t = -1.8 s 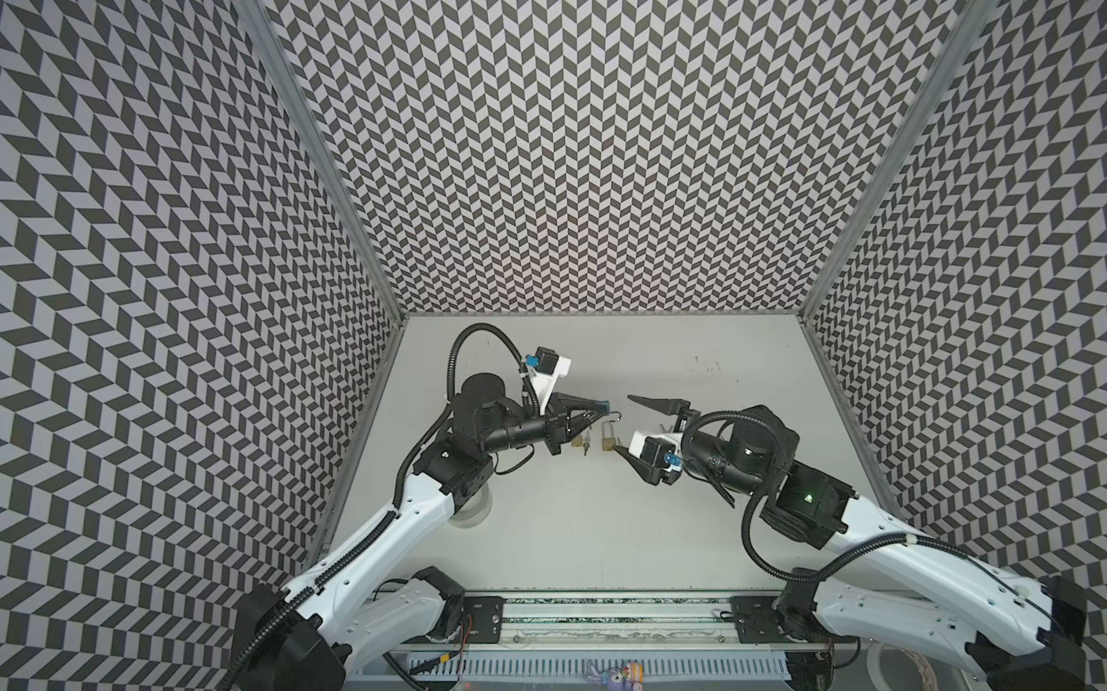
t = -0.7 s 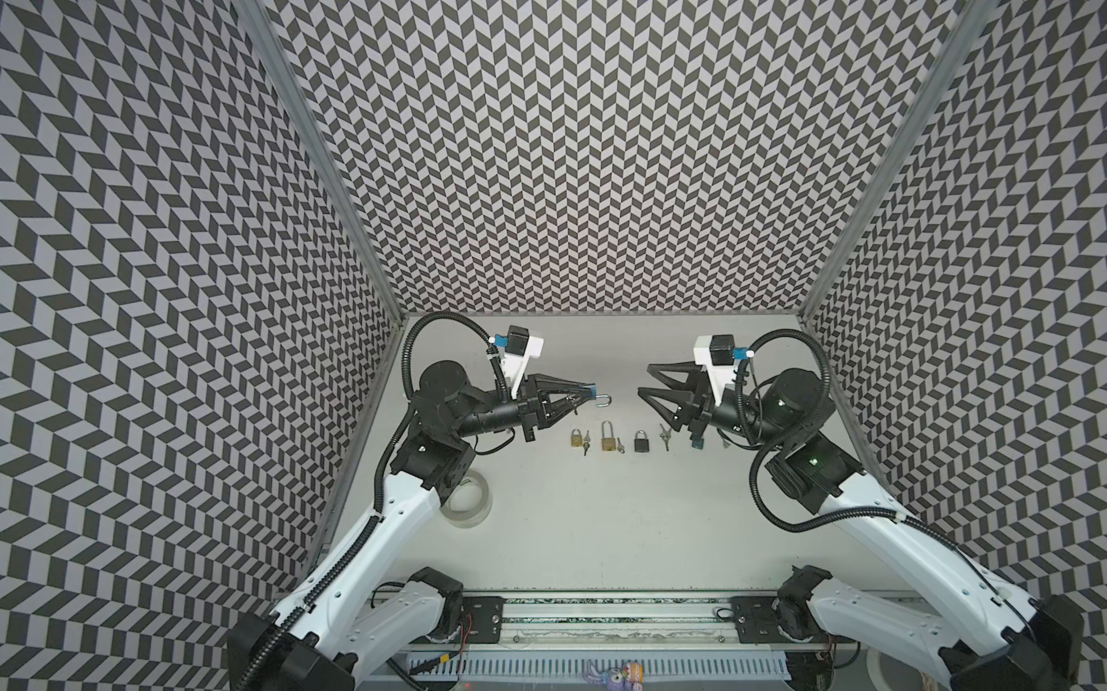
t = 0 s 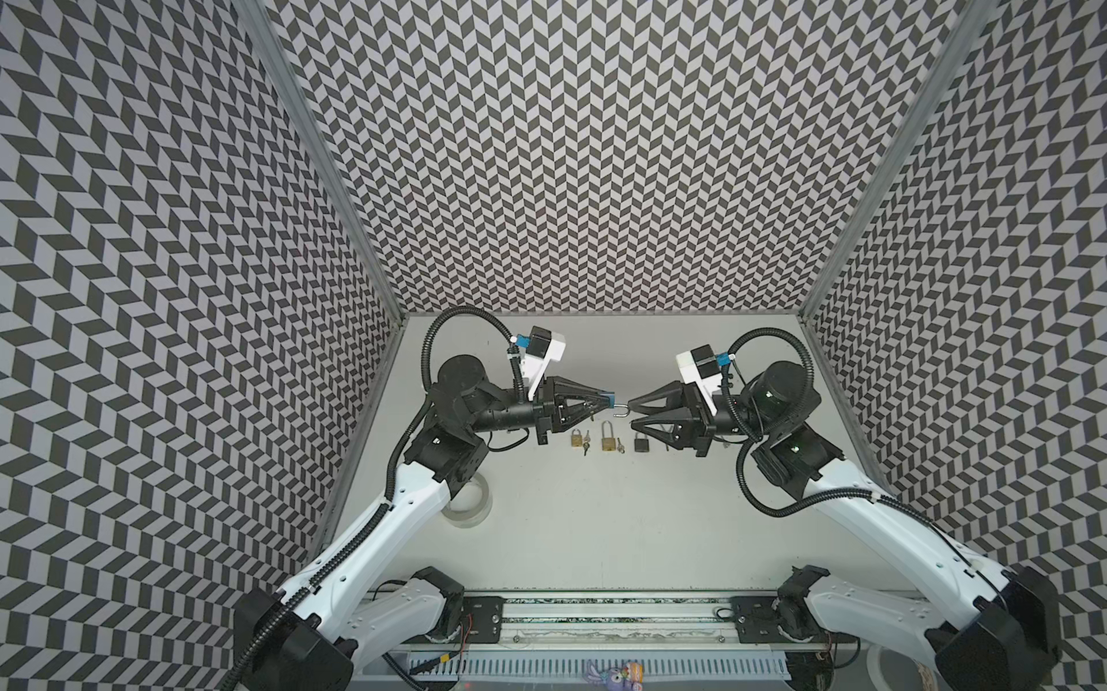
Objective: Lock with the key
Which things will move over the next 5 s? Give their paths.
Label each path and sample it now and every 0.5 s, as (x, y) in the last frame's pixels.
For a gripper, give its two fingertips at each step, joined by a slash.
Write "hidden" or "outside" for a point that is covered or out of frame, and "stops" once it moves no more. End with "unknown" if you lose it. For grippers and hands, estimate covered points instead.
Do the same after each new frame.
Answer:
blue padlock: (614, 404) (617, 406) (617, 404) (620, 405) (624, 406) (628, 407) (631, 411) (631, 414) (631, 408) (635, 402) (637, 401)
left gripper: (614, 394)/(612, 404) (617, 397)/(616, 407) (617, 396)/(616, 406) (613, 379)/(619, 402) (615, 385)/(623, 405) (624, 398)/(626, 409) (633, 411)/(632, 419) (633, 414)/(631, 421) (622, 402)/(623, 417) stops
right gripper: (628, 403)/(630, 423) (625, 406)/(626, 417) (624, 406)/(626, 413) (628, 401)/(630, 408) (633, 401)/(633, 408) (635, 401)/(635, 408) (634, 399)/(634, 406) (632, 400)/(632, 407) (640, 398)/(640, 405) (646, 392)/(646, 400) (647, 390)/(647, 399)

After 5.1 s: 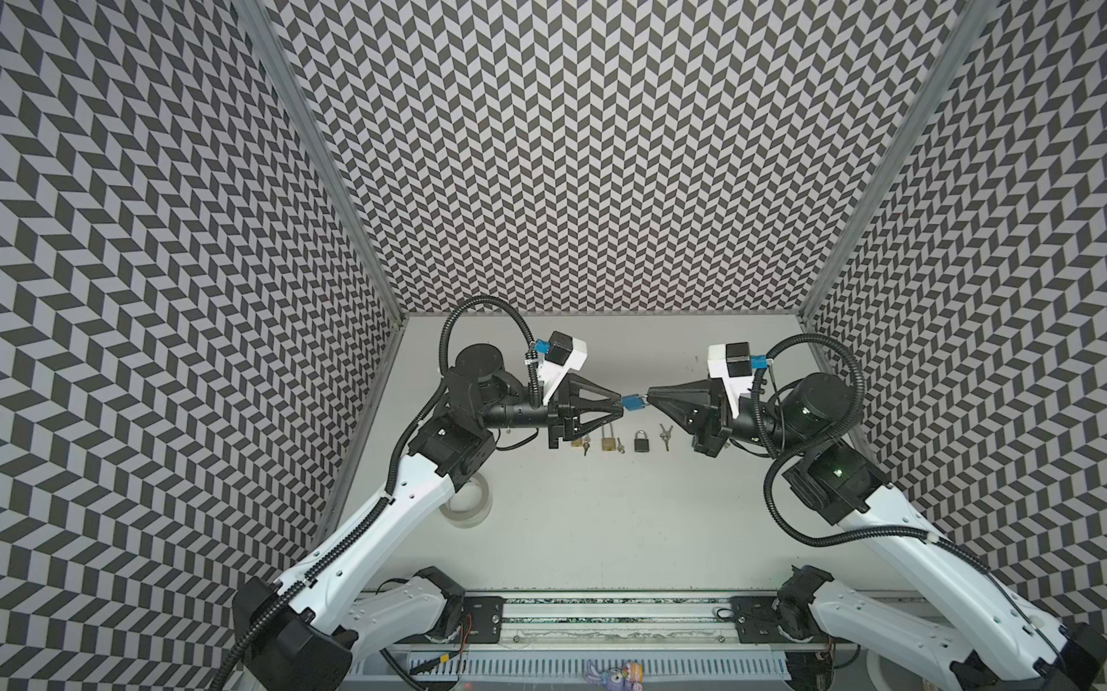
blue padlock: (637, 401) (638, 403) (638, 403) (636, 401) (635, 401) (646, 394) (664, 382) (623, 400) (585, 434) (548, 449) (541, 447)
small silver key: (617, 408) (621, 413) (621, 411) (618, 410) (618, 409) (618, 405) (604, 391) (519, 364) (488, 373) (481, 382) (484, 387)
left gripper: (621, 396)/(623, 413) (628, 408)/(628, 413) (626, 406)/(626, 411) (624, 405)/(624, 410) (623, 405)/(623, 410) (621, 402)/(621, 407) (604, 389)/(604, 394) (521, 356)/(521, 361) (488, 366)/(488, 371) (481, 373)/(481, 378) (484, 377)/(484, 382)
right gripper: (647, 390)/(647, 399) (647, 390)/(647, 399) (666, 384)/(664, 390) (652, 381)/(649, 408) (644, 386)/(643, 408) (654, 386)/(653, 395) (674, 375)/(670, 383) (628, 392)/(628, 399) (586, 425)/(589, 432) (548, 441)/(553, 446) (541, 437)/(547, 442)

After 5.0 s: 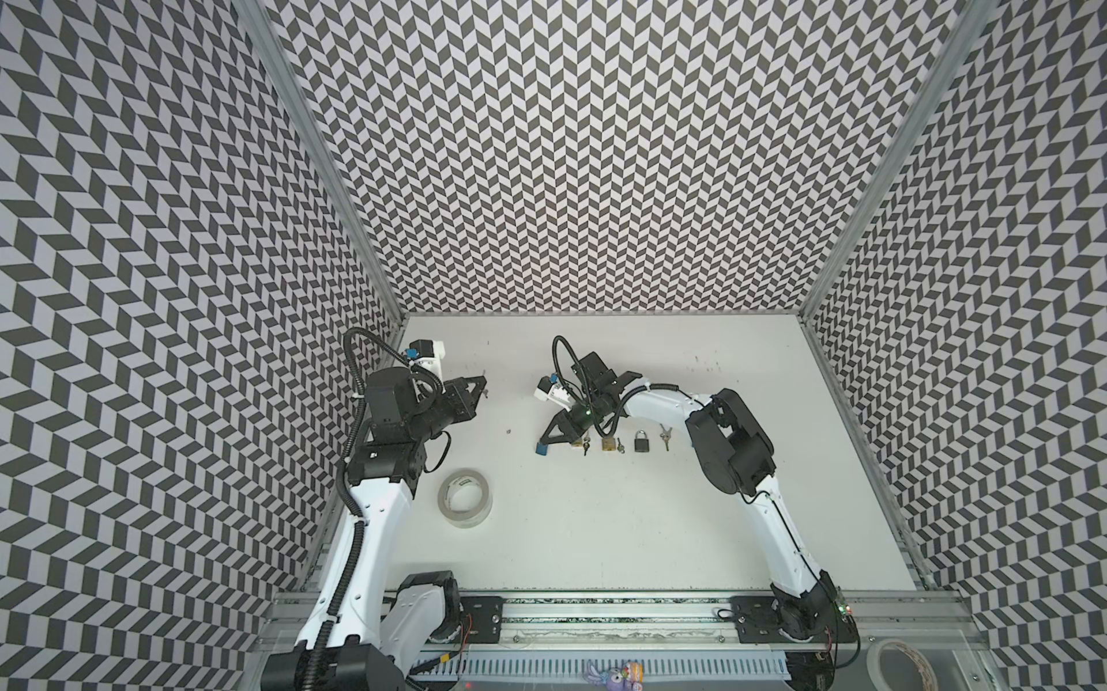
small silver key: (484, 387) (486, 387) (519, 389) hidden hidden hidden hidden hidden (552, 447) stops
left gripper: (484, 377)/(484, 382) (486, 378)/(486, 384) (521, 387)/(521, 392) (553, 429)/(551, 436) (558, 439)/(554, 445) (557, 442)/(552, 446) (537, 426)/(539, 444) (517, 410)/(526, 442) (498, 399)/(512, 442) (482, 406)/(495, 448) (474, 407)/(485, 448)
right gripper: (541, 437)/(547, 442) (531, 434)/(541, 435) (579, 408)/(611, 434) (636, 406)/(654, 443) (647, 404)/(662, 444) (652, 404)/(666, 444) (676, 403)/(682, 443) (700, 402)/(698, 442) (721, 401)/(712, 440) (726, 401)/(717, 438) (729, 400)/(722, 436)

